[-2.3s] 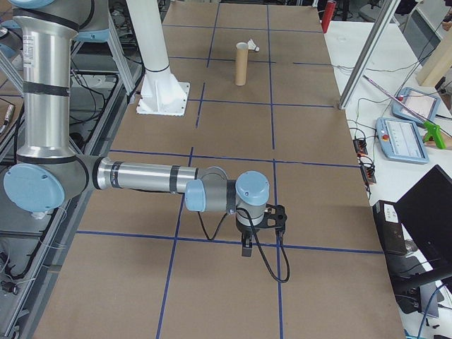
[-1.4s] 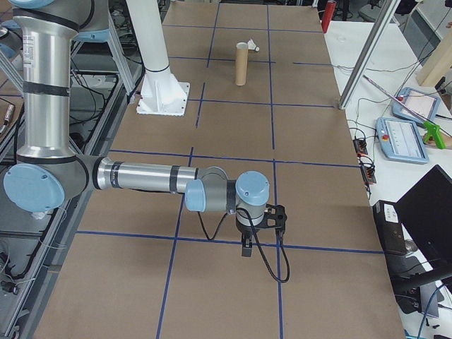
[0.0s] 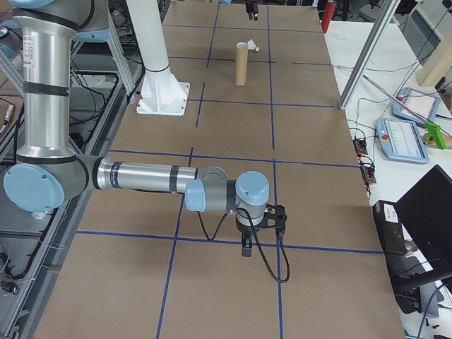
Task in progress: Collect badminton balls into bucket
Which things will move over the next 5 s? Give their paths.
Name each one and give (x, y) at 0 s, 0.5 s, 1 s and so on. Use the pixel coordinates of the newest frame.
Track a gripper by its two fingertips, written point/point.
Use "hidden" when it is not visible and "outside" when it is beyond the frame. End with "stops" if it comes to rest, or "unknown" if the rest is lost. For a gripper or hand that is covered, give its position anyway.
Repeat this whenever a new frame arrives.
white shuttlecock: (253, 46) (253, 46) (253, 46) (253, 46) (253, 46) (252, 44) (251, 43) (252, 37) (258, 26) (259, 20) (261, 14)
right gripper: (251, 19)/(256, 20) (247, 28)/(254, 28) (244, 37)/(252, 35) (246, 40)/(255, 37) (248, 42)/(257, 40) (249, 41)/(255, 40) (249, 40)/(253, 39) (252, 34)/(255, 34) (257, 24)/(260, 24) (259, 17)/(261, 18) (261, 11)/(262, 12)

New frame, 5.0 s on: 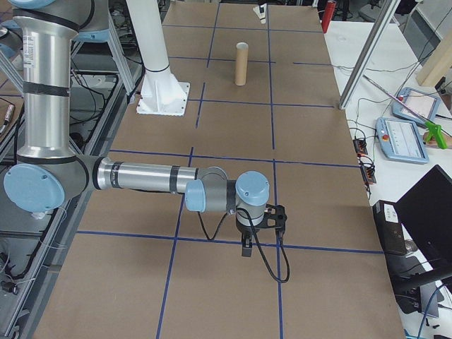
white shuttlecock: (261, 13) (245, 25) (243, 29) (242, 35) (242, 42) (242, 48) stops
right gripper: (261, 11)/(262, 12) (245, 23)/(246, 25) (243, 28)/(243, 30) (242, 32)/(242, 34) (242, 36)/(242, 39) (242, 40)/(242, 42) (243, 39)/(243, 41) (258, 31)/(258, 33) (270, 24)/(270, 26) outside outside

